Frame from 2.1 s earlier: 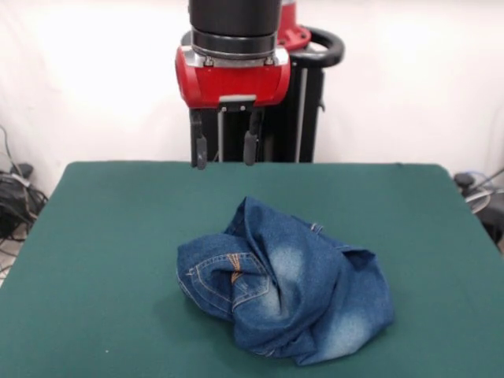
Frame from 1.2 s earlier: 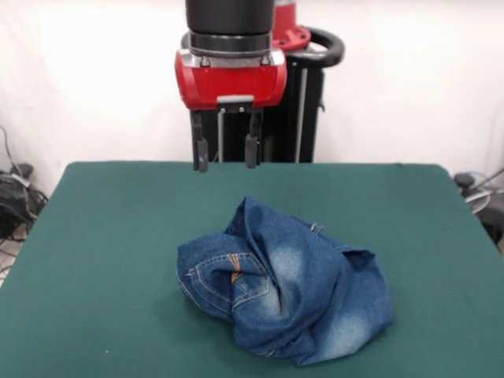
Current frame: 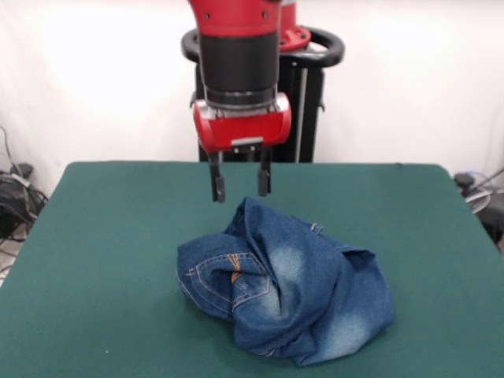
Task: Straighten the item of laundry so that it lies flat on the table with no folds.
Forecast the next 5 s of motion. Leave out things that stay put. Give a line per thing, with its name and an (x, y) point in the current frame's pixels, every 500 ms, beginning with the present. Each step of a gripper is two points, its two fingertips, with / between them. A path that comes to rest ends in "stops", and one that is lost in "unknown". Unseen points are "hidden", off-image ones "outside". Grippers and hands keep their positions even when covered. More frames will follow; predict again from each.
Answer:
gripper: (264, 194)/(234, 200) (282, 215)/(254, 221) (289, 226)/(261, 233) (287, 257)/(257, 264) (285, 278)/(254, 285) (282, 263)/(251, 270) (262, 175)/(226, 179) (230, 120)/(191, 121) (230, 134)/(195, 136) (249, 151)/(218, 154) (262, 162)/(232, 166)

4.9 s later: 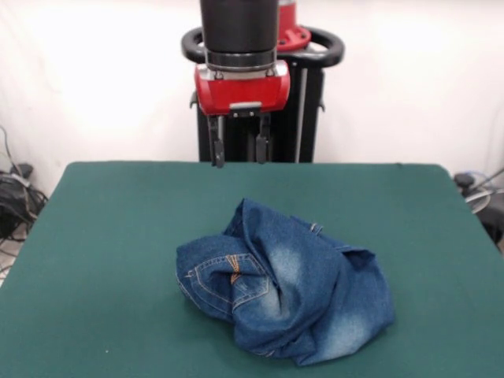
gripper: (262, 161)/(232, 165) (263, 169)/(234, 173) (274, 178)/(246, 183) (293, 193)/(266, 198) (285, 215)/(258, 220) (280, 222)/(253, 228) (276, 236)/(250, 241) (287, 251)/(261, 257) (287, 259)/(259, 266) (257, 257)/(226, 262) (219, 252)/(181, 256)

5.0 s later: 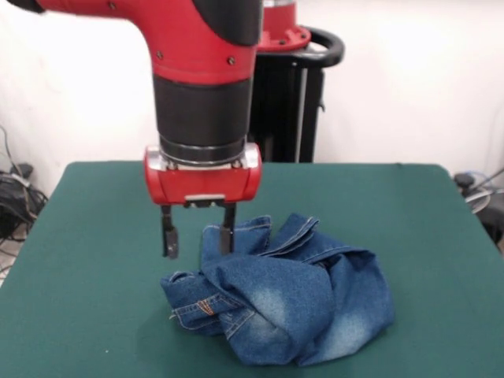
gripper: (223, 252)/(186, 256) (206, 239)/(165, 241) (202, 205)/(158, 205) (215, 203)/(174, 204) (234, 231)/(198, 234) (253, 256)/(220, 260) (261, 264)/(229, 268) (265, 274)/(234, 279) (258, 279)/(227, 284) (242, 288)/(230, 290) (232, 289)/(232, 289)

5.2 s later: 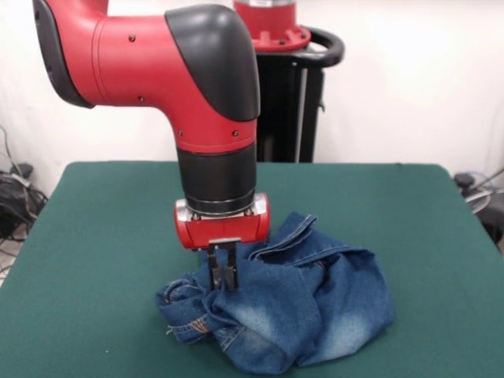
blue denim jeans: (280, 293) (278, 295) (275, 298) (274, 298) (274, 298) (274, 298) (274, 298) (274, 298) (274, 298) (274, 299) (271, 305)
gripper: (231, 288)/(231, 288) (221, 233)/(221, 233) (226, 104)/(226, 104) outside outside (140, 65)/(140, 65) (112, 157)/(112, 157) (125, 235)/(125, 235) (166, 290)/(166, 290) (203, 300)/(168, 303) (201, 333)/(166, 335)

